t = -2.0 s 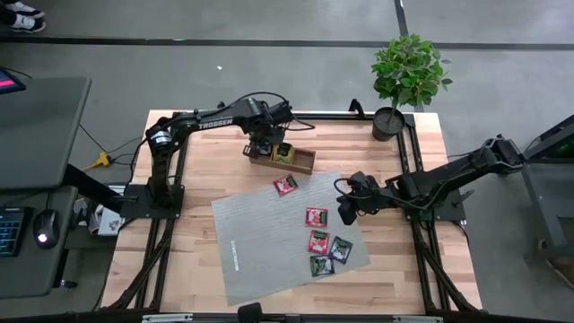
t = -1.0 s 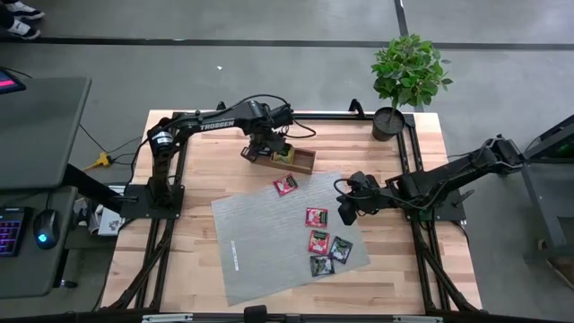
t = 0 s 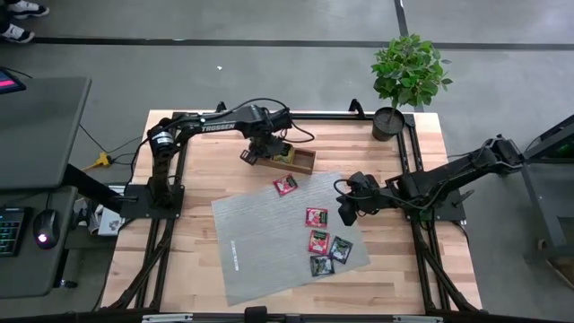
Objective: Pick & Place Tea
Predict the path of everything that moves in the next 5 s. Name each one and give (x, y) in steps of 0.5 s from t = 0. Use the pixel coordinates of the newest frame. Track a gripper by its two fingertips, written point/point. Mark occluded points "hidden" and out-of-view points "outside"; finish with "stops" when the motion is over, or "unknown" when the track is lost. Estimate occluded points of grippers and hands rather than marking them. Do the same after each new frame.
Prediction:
robot's left gripper: (264, 144)/(263, 147) (262, 136)/(258, 143) (269, 145)/(268, 153) (286, 183)/(284, 192) (295, 222)/(295, 231) (302, 251)/(302, 261) (303, 253)/(304, 262) stops
robot's right gripper: (337, 199)/(337, 199) (342, 205)/(342, 205) (352, 225)/(352, 225) (348, 243)/(348, 243) (336, 266)/(336, 266) (333, 267)/(333, 267) (330, 266)/(330, 266) (330, 268)/(330, 268) (329, 262)/(329, 262) stops

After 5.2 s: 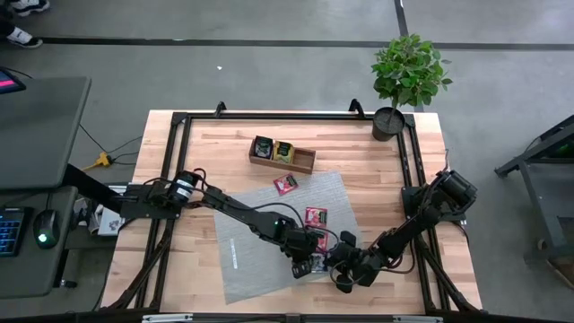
black tea bag: (317, 263) (317, 263) (315, 262) (314, 261) (313, 260) (304, 258) (281, 236) hidden hidden hidden hidden
red tea bag: (317, 241) (317, 241) (316, 241) (316, 240) (316, 240) (311, 240) (305, 238) stops
robot's left gripper: (304, 256)/(307, 263) (304, 257)/(306, 265) (305, 256)/(307, 264) (305, 257)/(307, 264) (306, 260)/(306, 260) (299, 259)/(299, 259) (277, 239)/(277, 239) (251, 180)/(251, 180) (247, 149)/(247, 149) (257, 138)/(257, 138) (263, 138)/(263, 138)
robot's right gripper: (325, 260)/(325, 260) (325, 260)/(325, 260) (320, 257)/(320, 257) (318, 256)/(318, 256) (318, 257)/(318, 257) (321, 253)/(321, 253) (323, 246)/(323, 246) (319, 237)/(319, 237) (315, 225)/(315, 225) stops

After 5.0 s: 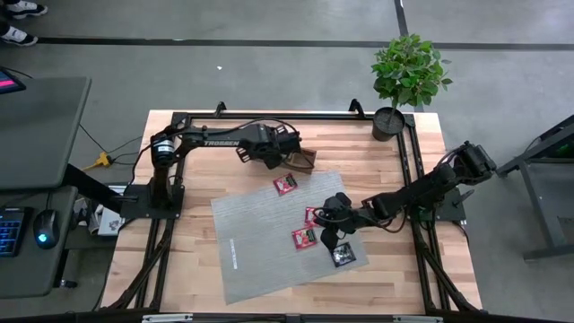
robot's left gripper: (263, 138)/(263, 138) (261, 138)/(261, 138) (260, 139)/(260, 139) (263, 138)/(258, 140) (262, 124)/(254, 128) (270, 117)/(264, 125) (280, 145)/(276, 154) (306, 189)/(304, 200) (326, 224)/(326, 235) (326, 242)/(326, 243) (336, 258)/(336, 258)
robot's right gripper: (314, 222)/(314, 222) (314, 222)/(314, 222) (314, 222)/(314, 222) (314, 223)/(314, 223) (314, 223)/(314, 223) (316, 220)/(316, 220) (343, 213)/(343, 213) (354, 237)/(354, 237) (360, 251)/(360, 251) stops

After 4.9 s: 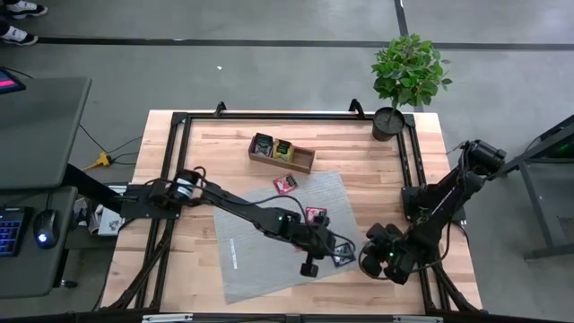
robot's left gripper: (334, 255)/(334, 255) (334, 260)/(334, 260) (335, 261)/(335, 261) (338, 257)/(338, 257) (337, 252)/(337, 252) (335, 255)/(335, 255) (332, 243)/(332, 243) stops
robot's right gripper: (363, 251)/(363, 251) (356, 254)/(360, 250) (354, 265)/(359, 256) (354, 263)/(360, 255) (354, 267)/(359, 259) (354, 267)/(360, 260) (350, 257)/(359, 253) (347, 246)/(357, 244) (341, 251)/(351, 249) (339, 253)/(348, 250) (340, 254)/(345, 253)

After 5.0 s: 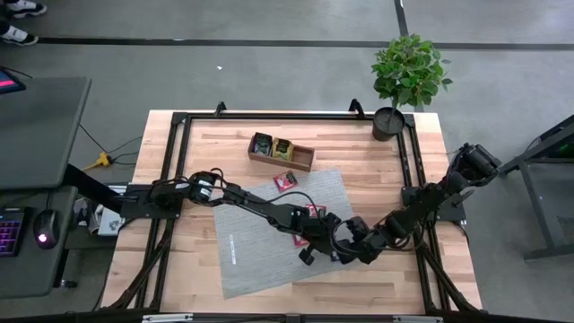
black tea bag: (339, 250) (339, 250) (339, 250) (338, 250) (337, 250) (336, 250) (336, 250) (337, 250) (337, 250) (341, 240) (333, 205)
robot's left gripper: (330, 243)/(330, 243) (330, 243)/(330, 243) (330, 243)/(330, 243) (330, 244)/(330, 244) (330, 244)/(330, 244) (330, 244)/(330, 244) (330, 243)/(330, 243) (333, 241)/(333, 241) (327, 238)/(327, 238) (320, 236)/(320, 236) (322, 198)/(322, 198)
robot's right gripper: (340, 254)/(345, 253) (347, 252)/(350, 251) (342, 253)/(350, 250) (343, 256)/(351, 254) (339, 256)/(347, 253) (337, 256)/(344, 254) (342, 254)/(342, 254) (343, 252)/(343, 252) (343, 253)/(343, 253) (350, 242)/(350, 242) (359, 208)/(359, 208)

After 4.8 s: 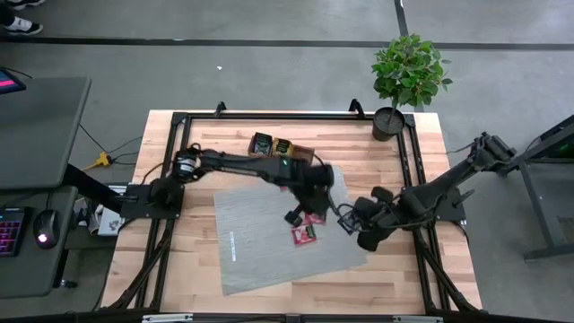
black tea bag: (346, 223) (312, 179) (316, 179) (319, 179) (319, 179) (318, 179) (317, 179) (314, 179) (302, 166) (287, 150) (270, 143)
robot's left gripper: (320, 216)/(320, 216) (317, 182)/(317, 182) (318, 179)/(316, 184) (318, 170)/(318, 183) (318, 172)/(318, 184) (318, 171)/(319, 182) (317, 178)/(317, 180) (317, 179)/(317, 179) (312, 175)/(312, 175) (289, 149)/(289, 149) (270, 136)/(270, 136)
robot's right gripper: (358, 222)/(358, 222) (354, 196)/(354, 196) (341, 187)/(341, 187) (335, 184)/(335, 184) (325, 181)/(325, 181) (322, 182)/(322, 182) (322, 182)/(322, 182) (323, 182)/(323, 182) (339, 176)/(342, 168) (353, 189)/(358, 181) (343, 209)/(348, 201)

